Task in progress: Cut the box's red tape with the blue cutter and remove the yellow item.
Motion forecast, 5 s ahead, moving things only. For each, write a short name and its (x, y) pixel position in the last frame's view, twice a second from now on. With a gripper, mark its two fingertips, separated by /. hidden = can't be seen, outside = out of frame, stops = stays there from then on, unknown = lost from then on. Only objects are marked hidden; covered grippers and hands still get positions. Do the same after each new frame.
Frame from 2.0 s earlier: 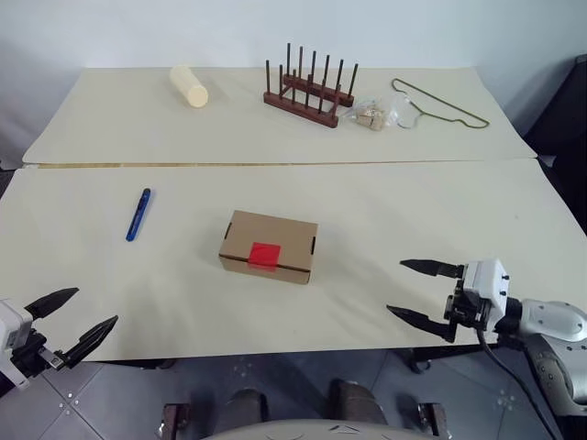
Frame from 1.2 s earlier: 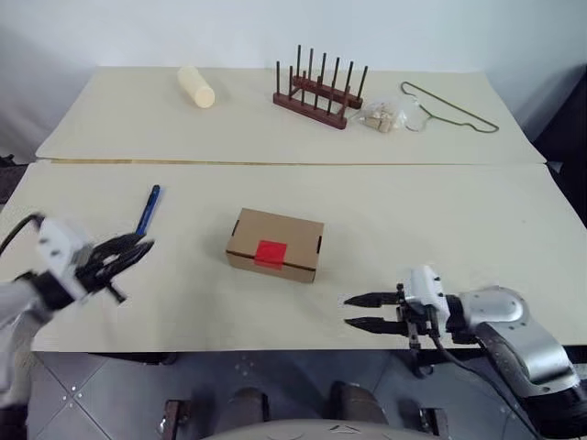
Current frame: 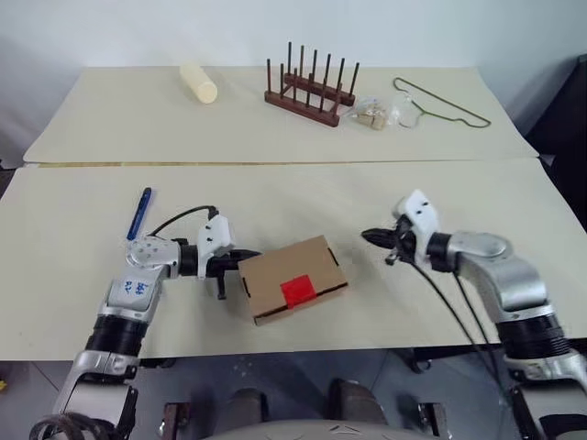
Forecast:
cardboard box with red tape: (293, 280) (296, 289) (317, 299) (350, 309) (348, 303) (338, 273) (336, 247) (332, 247) (333, 248) (331, 248) (327, 247)
left gripper: (260, 253)/(261, 257) (266, 266)/(266, 269) (286, 287)/(286, 291) (318, 280)/(318, 284) (305, 293)/(305, 297) (312, 288)/(312, 292) (305, 263)/(308, 269) (188, 248)/(206, 261) (10, 292)/(55, 293) (62, 231)/(108, 226) (112, 229)/(144, 225)
right gripper: (361, 233)/(361, 236) (360, 313)/(360, 316) (351, 256)/(351, 260) (373, 237)/(373, 241) (412, 304)/(412, 308) (367, 266)/(367, 269) (369, 225)/(368, 231) (391, 204)/(386, 226) (349, 196)/(347, 251) (353, 189)/(348, 245) (350, 191)/(343, 246)

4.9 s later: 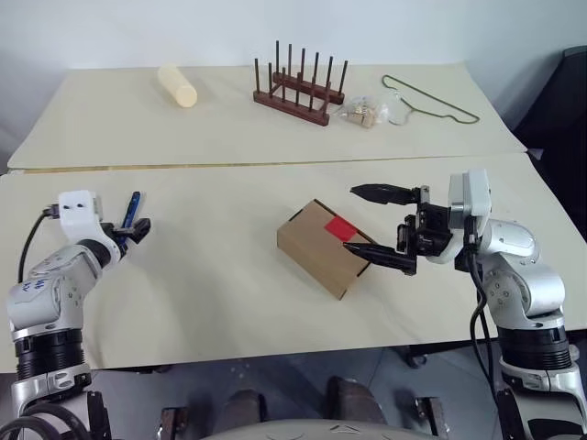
blue cutter: (128, 218) (130, 220) (161, 256) (224, 290) (277, 304) (285, 310) stops
left gripper: (110, 228)/(147, 223) (121, 234)/(135, 234) (146, 262)/(153, 268) (209, 287)/(210, 296) (265, 299)/(265, 308) (272, 307)/(272, 315) stops
right gripper: (350, 190)/(343, 245) (350, 198)/(343, 252) (345, 216)/(346, 276) (338, 262)/(349, 322) (333, 315)/(335, 329) (324, 317)/(324, 321) (319, 309)/(319, 312) (305, 305)/(305, 309) (317, 303)/(317, 307) (320, 304)/(320, 307) (312, 308)/(312, 311)

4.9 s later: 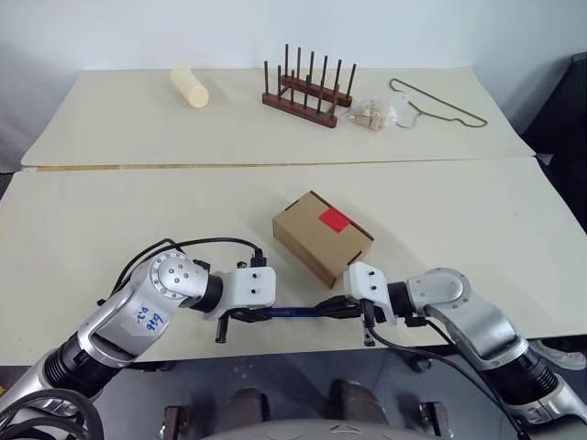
cardboard box with red tape: (322, 238) (321, 238) (315, 234) stops
blue cutter: (285, 313) (285, 312) (287, 312) (288, 308) (301, 288) (326, 276) (337, 279) (351, 289) (365, 299) (392, 301) (384, 255)
left gripper: (271, 310)/(271, 318) (271, 310)/(271, 318) (272, 310)/(272, 318) (273, 306)/(273, 314) (284, 284)/(284, 293) (306, 270)/(306, 281) (309, 269)/(309, 281) (293, 256)/(297, 278) (276, 243)/(284, 275) (258, 232)/(267, 260) (280, 224)/(285, 242)
right gripper: (314, 308)/(314, 312) (304, 306)/(304, 310) (293, 306)/(293, 310) (303, 303)/(303, 310) (356, 285)/(353, 303) (346, 275)/(341, 289) (336, 278)/(333, 285) (358, 287)/(354, 295) (380, 296)/(376, 304) (408, 298)/(403, 305) (396, 252)/(391, 259)

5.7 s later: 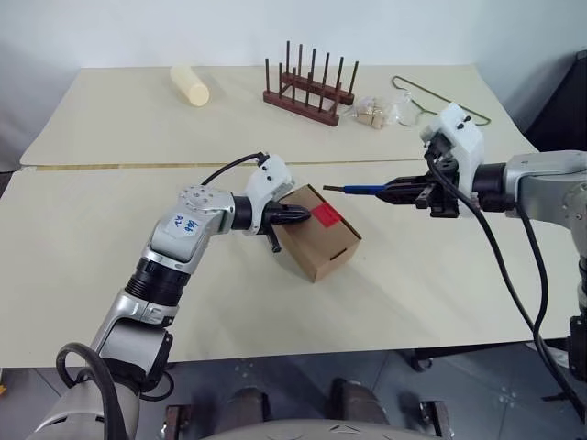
blue cutter: (374, 190) (371, 203) (371, 210) (367, 214) (358, 210) (360, 211) (379, 227) (398, 211) (431, 178) (469, 211) (477, 225)
left gripper: (311, 213)/(311, 216) (310, 213)/(310, 217) (309, 214)/(309, 217) (310, 214)/(310, 217) (310, 214)/(310, 217) (310, 214)/(310, 218) (313, 216)/(313, 220) (310, 216)/(310, 220) (306, 216)/(306, 220) (239, 220)/(239, 224) (234, 243)/(234, 247)
right gripper: (379, 188)/(375, 195) (377, 203)/(373, 210) (380, 211)/(375, 219) (378, 219)/(373, 229) (368, 214)/(361, 224) (371, 214)/(364, 225) (394, 237)/(387, 250) (414, 224)/(405, 235) (441, 196)/(433, 204) (476, 225)/(466, 231) (493, 211)/(471, 225)

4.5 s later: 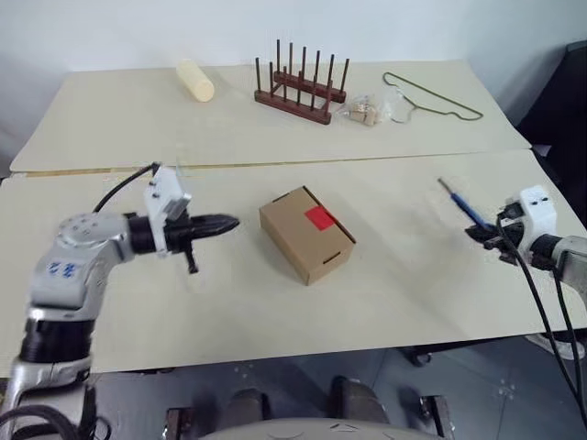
cardboard box with red tape: (307, 235) (306, 235) (307, 234) (298, 249) (294, 254) (296, 253) (295, 254) (297, 254) (302, 254) stops
blue cutter: (469, 211) (477, 225) (477, 225) (476, 225) (477, 225) (477, 225) (476, 225) (476, 226) (475, 227) stops
left gripper: (239, 220)/(239, 224) (234, 243)/(234, 247) (260, 248)/(261, 252) (270, 259)/(270, 263) (260, 272)/(260, 276) (265, 240)/(265, 244) (291, 241)/(291, 244) (292, 245)/(292, 249) (292, 248)/(292, 251) stops
right gripper: (476, 225)/(466, 231) (493, 211)/(471, 225) (354, 223)/(354, 225) (330, 252)/(330, 256) (332, 279)/(332, 282) (340, 239)/(336, 247) (318, 246)/(316, 249) (327, 247)/(326, 250) (333, 250)/(332, 253) (346, 260)/(346, 264) (359, 252)/(357, 256)

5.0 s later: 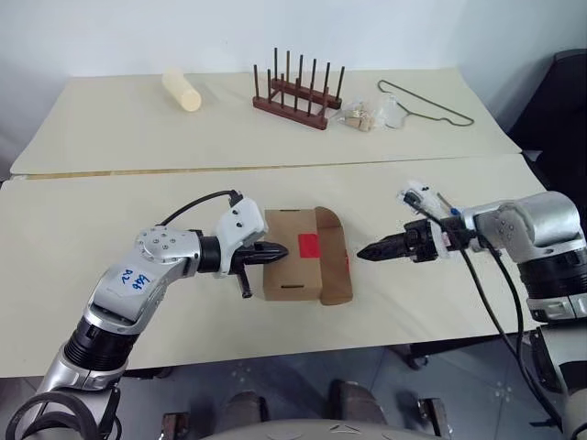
cardboard box with red tape: (306, 256) (305, 256) (302, 256) (297, 256) (298, 258) (327, 254) (410, 228) (426, 225) (416, 227) (419, 220) (415, 223)
blue cutter: (471, 228) (469, 227) (465, 227) (457, 225) (460, 234) (482, 229) stops
left gripper: (288, 249)/(288, 253) (287, 249)/(287, 253) (284, 250)/(284, 254) (281, 251)/(281, 255) (280, 255)/(280, 258) (304, 249)/(304, 253) (371, 235)/(371, 238) (380, 242)/(380, 246) (349, 243)/(349, 247) (423, 222)/(423, 225) (420, 238)/(420, 242)
right gripper: (359, 252)/(357, 256) (334, 257)/(332, 259) (325, 254)/(323, 257) (311, 252)/(310, 255) (314, 263)/(313, 267) (346, 257)/(345, 260) (428, 227)/(427, 231) (437, 220)/(437, 224) (424, 219)/(423, 223) (424, 212)/(423, 215) (415, 214)/(415, 217)

